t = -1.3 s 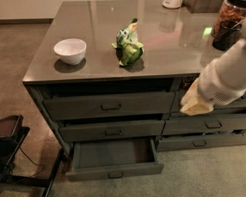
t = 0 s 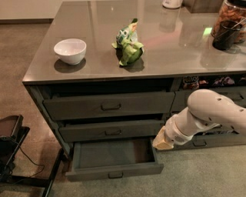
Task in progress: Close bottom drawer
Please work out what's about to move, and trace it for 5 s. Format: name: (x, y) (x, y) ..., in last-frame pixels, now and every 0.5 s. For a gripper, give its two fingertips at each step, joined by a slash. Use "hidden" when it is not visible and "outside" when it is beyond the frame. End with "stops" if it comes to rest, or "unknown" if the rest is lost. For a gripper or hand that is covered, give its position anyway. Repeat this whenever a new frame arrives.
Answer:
robot gripper with yellow fingers: (153, 146)/(153, 144) (151, 157)/(151, 154) (148, 166)/(148, 164) (145, 171)/(145, 169) (145, 174)/(145, 172) (141, 179)/(142, 177) (136, 183)/(136, 180) (135, 182)/(135, 180) (134, 182)/(135, 179) (133, 180)/(134, 178) (133, 179)/(133, 177)

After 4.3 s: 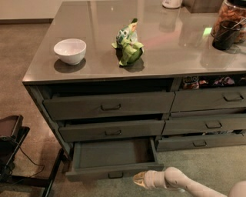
dark gray drawer with metal handle: (115, 159) (115, 159) (115, 159) (115, 158) (115, 157) (115, 155) (115, 153) (114, 150) (114, 149) (114, 147) (114, 146)
robot gripper with yellow fingers: (133, 181)/(134, 179) (133, 179)/(133, 177) (134, 177)/(135, 175) (135, 174)/(135, 172) (135, 171)/(136, 169) (134, 168)/(135, 166) (133, 165)/(134, 162) (133, 161)/(133, 159) (131, 157)/(132, 154) (131, 153)/(131, 151) (131, 150)/(131, 149)

